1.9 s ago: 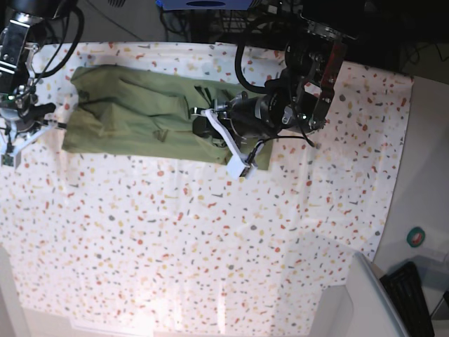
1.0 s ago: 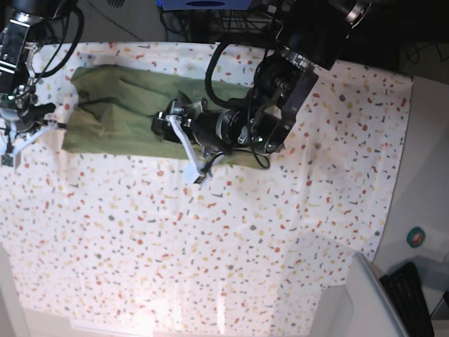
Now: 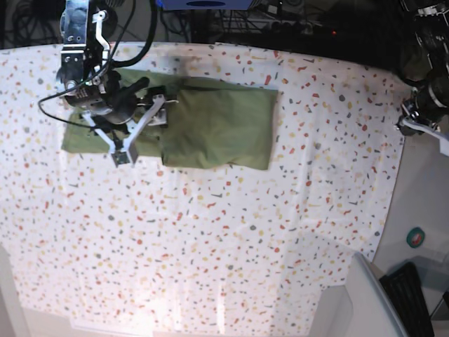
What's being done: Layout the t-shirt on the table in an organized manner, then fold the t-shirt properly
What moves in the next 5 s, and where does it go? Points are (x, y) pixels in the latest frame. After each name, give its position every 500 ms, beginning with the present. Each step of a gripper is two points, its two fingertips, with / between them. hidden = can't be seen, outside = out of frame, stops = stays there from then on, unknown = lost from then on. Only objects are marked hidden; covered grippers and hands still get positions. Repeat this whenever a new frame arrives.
green t-shirt: (170, 119) (170, 119) (170, 118) (170, 117) (170, 117) (170, 117) (170, 117) (168, 118) (164, 119) (143, 117) (135, 118)
robot's left gripper: (402, 132)/(402, 132) (410, 124)/(409, 124) (409, 123)/(409, 123) (410, 123)/(410, 123) (385, 124)/(385, 124) (319, 119)/(319, 119) (305, 130)/(305, 130) (287, 127)/(287, 127) (275, 124)/(275, 124) (226, 126)/(226, 126) (219, 124)/(219, 124)
robot's right gripper: (164, 130)/(135, 133) (179, 112)/(153, 110) (174, 103)/(172, 103) (176, 94)/(175, 94) (148, 102)/(129, 98) (63, 132)/(39, 115) (93, 121)/(68, 111) (110, 124)/(89, 116) (95, 126)/(86, 122) (71, 128)/(70, 128) (63, 137)/(61, 137)

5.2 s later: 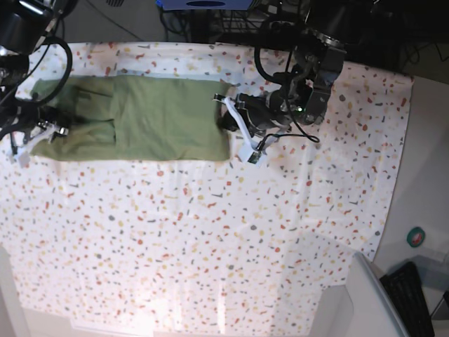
green t-shirt: (132, 119) (132, 119) (132, 119) (131, 118) (130, 118) (131, 119) (149, 122) (163, 121) stops
robot's left gripper: (227, 124)/(227, 124) (256, 135)/(256, 135) (232, 126)/(232, 126) (223, 120)/(223, 120) (218, 120)/(218, 120) (194, 116)/(194, 116) (198, 117)/(198, 116) (199, 116)/(199, 116) (205, 116)/(204, 116) (210, 115)/(210, 115) (290, 114)/(289, 114)
robot's right gripper: (66, 135)/(56, 130) (32, 148)/(12, 131) (60, 136)/(39, 126) (61, 132)/(54, 129) (47, 135)/(45, 134) (81, 150)/(78, 149) (129, 147)/(126, 147) (171, 140)/(168, 139) (167, 133)/(164, 132) (171, 130)/(162, 129) (176, 139)/(158, 137)

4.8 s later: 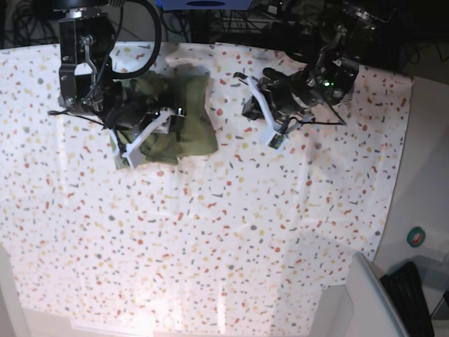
robot's left gripper: (244, 113)/(244, 113) (317, 117)/(317, 117) (319, 118)/(319, 118) (323, 115)/(323, 115) (320, 114)/(320, 114) (357, 131)/(357, 131) (366, 131)/(366, 131) (365, 130)/(365, 130) (365, 130)/(365, 130) (366, 126)/(366, 126) (362, 126)/(362, 126)
robot's right gripper: (177, 131)/(157, 128) (198, 139)/(174, 140) (231, 141)/(206, 155) (161, 139)/(160, 140) (189, 139)/(188, 140) (199, 97)/(163, 111) (171, 94)/(154, 99) (180, 81)/(148, 91) (177, 84)/(177, 84) (178, 93)/(177, 93) (208, 102)/(207, 103)

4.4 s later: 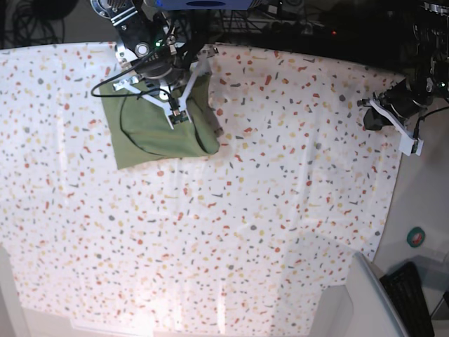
green t-shirt: (159, 119) (166, 119) (172, 119) (177, 119) (175, 120) (173, 121) (173, 121) (174, 120) (176, 120) (178, 118) (180, 116)
robot's left gripper: (366, 126)/(366, 126) (362, 126)/(362, 126) (332, 126)/(332, 126) (332, 127)/(332, 127) (337, 128)/(337, 128) (337, 127)/(337, 127) (337, 127)/(337, 127) (337, 126)/(337, 126) (336, 128)/(336, 128) (336, 128)/(336, 128) (313, 140)/(294, 137)
robot's right gripper: (177, 89)/(177, 90) (207, 101)/(206, 101) (219, 108)/(218, 108) (232, 141)/(200, 154) (135, 163)/(135, 163) (126, 147)/(126, 147) (147, 141)/(147, 141) (201, 129)/(201, 129) (177, 126)/(177, 126) (143, 133)/(143, 133) (149, 126)/(149, 126)

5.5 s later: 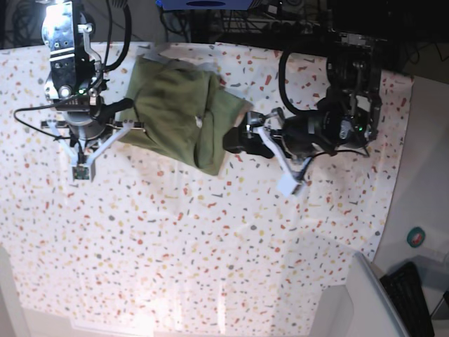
green t-shirt: (180, 114) (179, 114) (180, 112) (183, 107) (179, 110) (170, 119) (167, 122) stops
robot's left gripper: (255, 149)/(227, 143) (238, 128)/(211, 124) (219, 121)/(213, 119) (217, 140)/(214, 137) (184, 155)/(182, 150) (173, 161)/(172, 156) (175, 173)/(169, 148) (192, 223)/(187, 215) (294, 105)/(294, 105) outside outside
robot's right gripper: (100, 154)/(100, 154) (95, 150)/(95, 150) (94, 149)/(94, 149) (74, 154)/(74, 154) (63, 126)/(63, 126) (64, 128)/(64, 128) (64, 131)/(63, 131) (48, 150)/(48, 150) (15, 75)/(15, 75) outside outside

